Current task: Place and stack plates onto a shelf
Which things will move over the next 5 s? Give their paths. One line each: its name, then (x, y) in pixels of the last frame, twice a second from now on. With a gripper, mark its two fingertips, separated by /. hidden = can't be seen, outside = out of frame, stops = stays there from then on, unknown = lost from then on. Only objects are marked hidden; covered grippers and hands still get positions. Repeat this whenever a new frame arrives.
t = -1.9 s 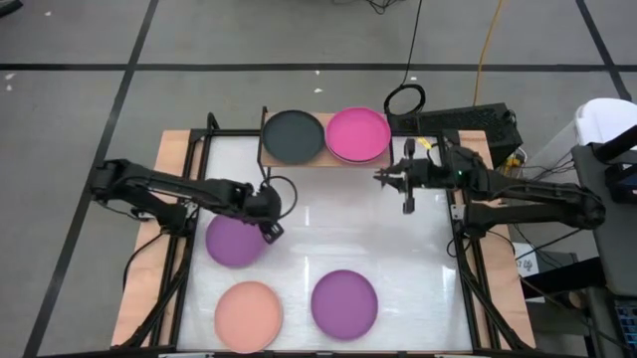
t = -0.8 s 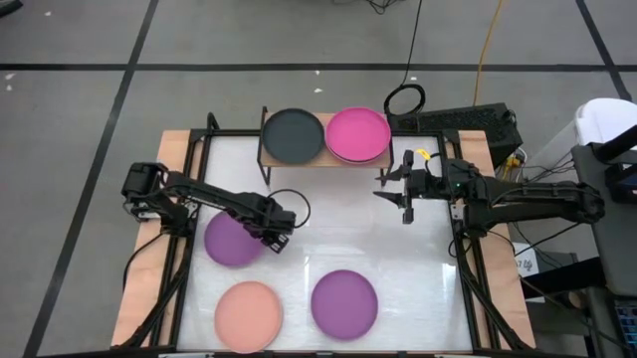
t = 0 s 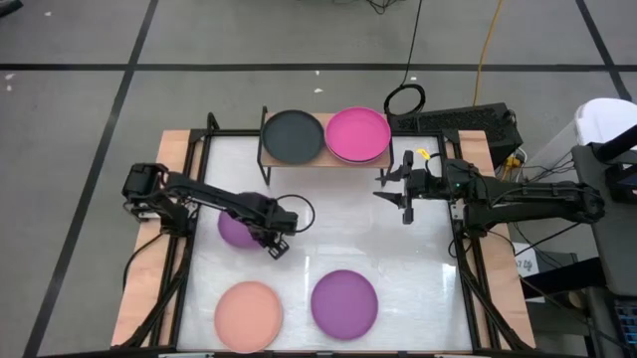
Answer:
purple plate: (247, 222) (248, 199) (272, 136) (295, 125) (295, 128) (295, 132) stops
robot's left gripper: (266, 241)/(266, 241) (262, 225)/(262, 225) (275, 172)/(275, 172) (287, 156)/(287, 156) (288, 156)/(288, 160) (283, 149)/(283, 158) (280, 141)/(283, 150) (295, 129)/(299, 137) (295, 135)/(298, 143) (288, 140)/(291, 147) (287, 119)/(291, 127)

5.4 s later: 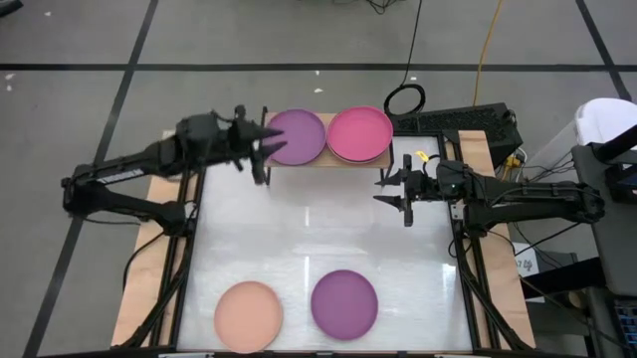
purple plate: (344, 304) (344, 304) (344, 304) (344, 304) (344, 304) (344, 304) (345, 303) (345, 302) (356, 297) (322, 222) (305, 139)
robot's left gripper: (285, 131)/(288, 141) (281, 158)/(283, 168) (287, 161)/(290, 170) (288, 155)/(291, 164) (276, 145)/(280, 154) (276, 150)/(280, 160) (276, 150)/(280, 160) (276, 150)/(280, 160) (276, 150)/(280, 160) (264, 141)/(268, 150) (258, 142)/(262, 152)
robot's right gripper: (374, 196)/(374, 185) (374, 197)/(375, 186) (367, 217)/(366, 206) (364, 242)/(361, 231) (363, 256)/(359, 246) (359, 272)/(355, 262) (349, 276)/(346, 267) (350, 275)/(347, 266) (348, 268)/(348, 268) (327, 201)/(327, 201) (329, 106)/(329, 106)

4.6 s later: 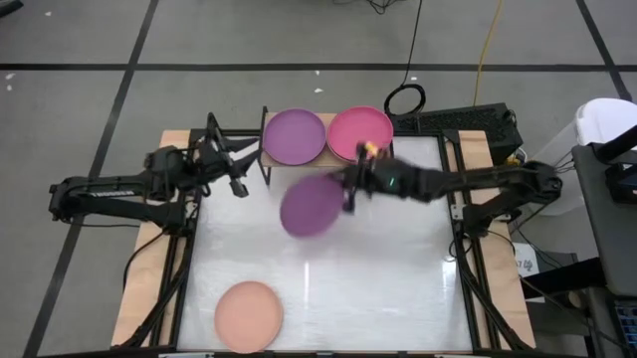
purple plate: (313, 204) (304, 122) (300, 126) (297, 129) (296, 131) stops
peach plate: (248, 316) (248, 316) (248, 316) (248, 316) (248, 316) (248, 316) (248, 316) (249, 316) (251, 314) (252, 313) (264, 290)
robot's left gripper: (260, 140)/(264, 149) (258, 143)/(262, 152) (258, 144)/(262, 153) (258, 144)/(262, 153) (261, 148)/(264, 158) (272, 161)/(275, 171) (284, 210)/(284, 220) (272, 256)/(271, 265) (263, 275)/(260, 283) (259, 278)/(257, 284) (262, 274)/(262, 274)
robot's right gripper: (325, 179)/(325, 179) (326, 97)/(326, 97) (315, 103)/(315, 103) (315, 104)/(317, 101) (325, 118)/(326, 107) (356, 160)/(356, 149) (375, 177)/(375, 166) stops

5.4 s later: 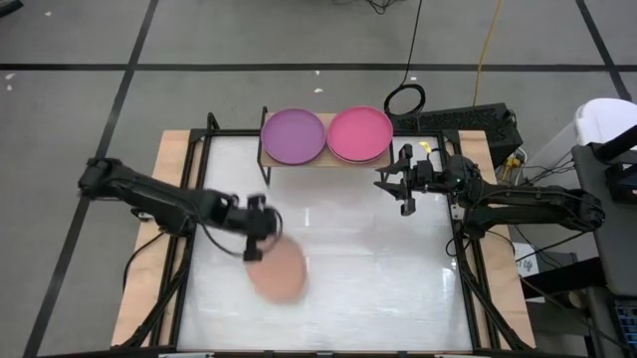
peach plate: (276, 267) (295, 188) (303, 132) (298, 133) (294, 133) stops
robot's left gripper: (274, 236)/(274, 236) (278, 146)/(278, 146) (280, 114)/(281, 114) (267, 112)/(268, 112) (270, 109)/(274, 113) (258, 91)/(262, 96) (244, 124)/(246, 131) (247, 160)/(248, 167) (252, 177)/(254, 184) stops
robot's right gripper: (374, 181)/(374, 170) (375, 180)/(375, 169) (374, 181)/(374, 170) (374, 182)/(373, 171) (374, 182)/(373, 171) (386, 181)/(387, 171) (406, 172)/(409, 162) (407, 177)/(410, 167) (400, 184)/(403, 175) (398, 186)/(401, 178) (397, 189)/(400, 180)

